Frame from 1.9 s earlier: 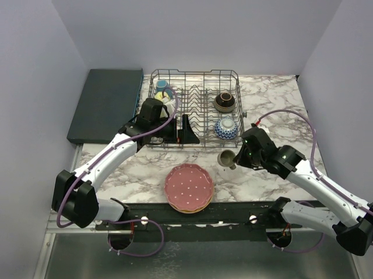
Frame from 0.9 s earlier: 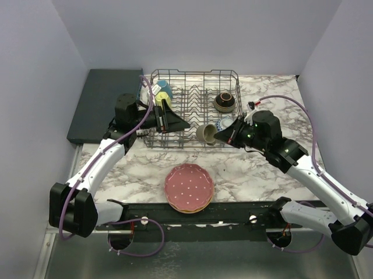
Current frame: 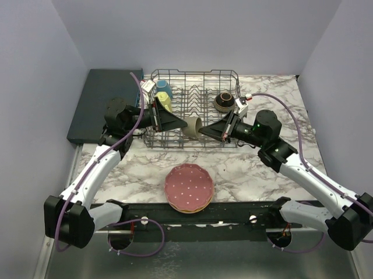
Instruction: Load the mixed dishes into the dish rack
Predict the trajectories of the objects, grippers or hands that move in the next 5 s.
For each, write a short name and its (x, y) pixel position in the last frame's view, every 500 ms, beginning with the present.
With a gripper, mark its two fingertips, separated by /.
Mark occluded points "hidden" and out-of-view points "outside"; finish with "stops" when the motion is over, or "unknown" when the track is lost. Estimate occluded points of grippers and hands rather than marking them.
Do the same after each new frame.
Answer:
small gray-brown cup: (192, 127) (187, 127) (186, 126) (185, 126) (185, 126) (183, 125) (181, 123) (179, 122) (172, 122) (165, 121) (162, 120)
robot's left gripper: (185, 123)/(187, 122) (185, 122)/(185, 122) (185, 122)/(184, 121) (185, 122)/(184, 122) (184, 122)/(184, 122) (185, 122)/(185, 122) (183, 123)/(184, 122) (177, 121)/(183, 121) (164, 118)/(174, 118) (155, 116)/(167, 115) (154, 117)/(167, 116)
robot's right gripper: (201, 130)/(201, 130) (195, 130)/(195, 130) (193, 128)/(193, 128) (192, 128)/(192, 128) (192, 128)/(192, 128) (198, 127)/(197, 129) (209, 128)/(209, 130) (214, 134)/(215, 136) (218, 134)/(222, 136) (219, 138)/(223, 140) (219, 139)/(224, 141)

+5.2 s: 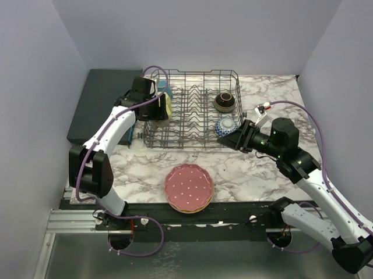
small gray-brown cup: (162, 120) (163, 126) (162, 128) (161, 129) (160, 129) (160, 129) (160, 129) (160, 129) (160, 129) hidden hidden
robot's left gripper: (154, 117)/(167, 117) (157, 123)/(169, 124) (155, 125)/(167, 126) (155, 127)/(168, 128) (155, 127)/(167, 129) (153, 127)/(171, 129) (156, 124)/(174, 127) (162, 120)/(181, 123) (160, 120)/(181, 120) (164, 132)/(184, 128) (169, 142)/(186, 136)
robot's right gripper: (218, 139)/(224, 141) (218, 140)/(224, 141) (217, 141)/(223, 143) (216, 143)/(223, 144) (215, 143)/(224, 144) (215, 143)/(224, 144) (217, 146)/(227, 147) (221, 149)/(232, 150) (227, 147)/(239, 149) (230, 137)/(246, 139) (236, 129)/(251, 129)

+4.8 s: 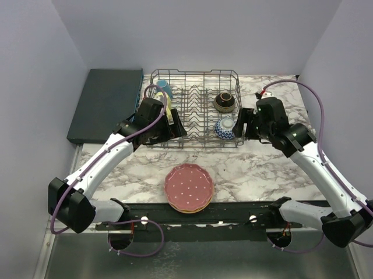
yellow mug: (163, 103) (163, 103) (163, 103) (163, 103) (163, 102) (164, 101) (166, 97) stops
blue mug: (164, 90) (164, 90) (164, 90) (164, 90) (165, 89) (167, 87) (171, 85) stops
blue and white patterned bowl: (226, 128) (226, 128) (226, 128) (226, 128) (226, 129) (223, 133) (218, 137) (215, 139) (215, 139) (216, 139) (220, 138)
dark brown bowl: (224, 102) (224, 102) (224, 102) (224, 102) (225, 103) (226, 106) (226, 110) stops
robot's left gripper: (168, 139)/(186, 133) (169, 144)/(186, 136) (162, 141)/(178, 132) (161, 142)/(176, 133) (159, 141)/(174, 132) (157, 139)/(172, 131) (158, 134)/(173, 126) (160, 135)/(173, 128) (164, 136)/(169, 133) (164, 136)/(169, 133) (170, 139)/(175, 136)
robot's right gripper: (234, 129)/(250, 130) (240, 125)/(252, 125) (245, 117)/(253, 117) (251, 113)/(253, 113) (249, 106)/(249, 106) (244, 118)/(244, 118) (244, 126)/(244, 126) (241, 133)/(241, 133) (237, 137)/(237, 137) (239, 133)/(239, 133) (241, 132)/(241, 132)

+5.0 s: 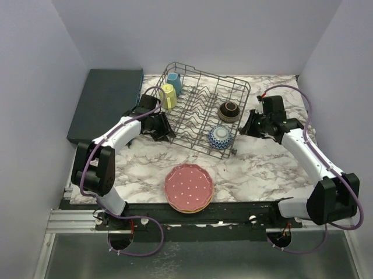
small gray-brown cup: hidden hidden hidden hidden (163, 107) (166, 97) (169, 93) (170, 92) (170, 92) (170, 92) (172, 90)
wire dish rack: (199, 110) (205, 110) (206, 110) (207, 110) (204, 110) stops
yellow mug: (168, 96) (176, 94) (177, 93) (179, 92) (180, 90) (188, 86) (192, 84) (193, 84) stops
blue mug: (174, 84) (182, 82) (185, 81) (187, 80) (191, 80) (204, 80) (209, 80) (210, 80) (210, 80) (210, 80) (213, 81)
blue and white patterned bowl: (220, 138) (224, 138) (222, 139) (221, 140) (214, 143) (197, 143) (191, 143) (190, 142) (190, 142) (190, 142) (186, 141)
dark brown bowl: (229, 112) (235, 113) (236, 115) (236, 116) (234, 121) (226, 131) (222, 134) (221, 134) (221, 134) (221, 134) (219, 136)
robot's left gripper: (170, 139)/(175, 136) (174, 135)/(180, 133) (173, 133)/(178, 131) (169, 131)/(174, 129) (160, 125)/(165, 123) (154, 109)/(155, 109) (153, 101)/(154, 101) (148, 101)/(157, 98) (151, 114)/(160, 110) (160, 127)/(166, 125) (160, 125)/(161, 125)
robot's right gripper: (241, 132)/(241, 132) (246, 133)/(246, 133) (247, 130)/(247, 130) (246, 128)/(246, 128) (245, 122)/(246, 122) (245, 121)/(246, 122) (244, 121)/(247, 122) (242, 122)/(247, 123) (241, 123)/(247, 125) (242, 127)/(247, 128) (242, 127)/(247, 129)

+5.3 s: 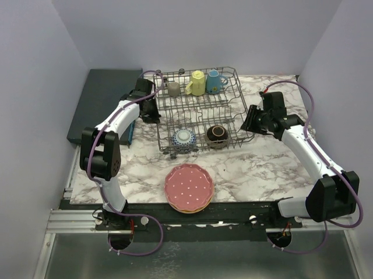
pink polka-dot plate: (189, 187) (189, 187) (189, 187) (189, 187) (189, 187) (189, 187) (189, 187) (189, 187) (189, 187) (189, 185) (187, 179)
robot's left gripper: (158, 122)/(159, 121) (154, 121)/(162, 119) (150, 117)/(160, 114) (151, 129)/(162, 125) (153, 149)/(163, 145) (157, 164)/(166, 159) (161, 174)/(168, 169) (163, 184)/(171, 180) (167, 186)/(170, 185) (167, 187)/(168, 186) (164, 182)/(165, 182)
robot's right gripper: (242, 127)/(247, 129) (241, 128)/(248, 129) (240, 128)/(250, 130) (240, 129)/(251, 131) (236, 142)/(246, 144) (219, 164)/(228, 165) (216, 166)/(226, 167) stops

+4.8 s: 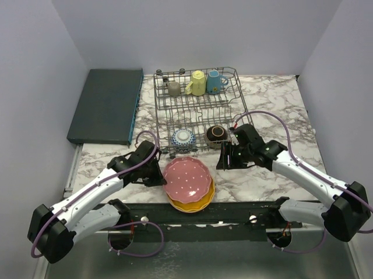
pink polka-dot plate: (187, 180) (186, 178) (189, 177) (192, 175) (194, 173) (195, 172) (197, 170) (199, 168) (201, 165) (206, 145) (211, 124)
robot's left gripper: (165, 182)/(166, 182) (164, 181)/(165, 181) (167, 182)/(167, 182) (170, 180)/(170, 180) (173, 178)/(173, 178) (174, 177)/(174, 177) (175, 176)/(175, 176) (176, 175)/(176, 175) (176, 171)/(185, 167) (173, 159)/(187, 156) (167, 151)/(185, 150)
robot's right gripper: (217, 167)/(227, 167) (215, 168)/(225, 169) (210, 169)/(220, 170) (208, 169)/(217, 171) (208, 169)/(215, 172) (207, 167)/(213, 170) (207, 166)/(210, 168) (207, 167)/(209, 168) (211, 162)/(213, 163) (213, 148)/(217, 149) (215, 129)/(219, 129)

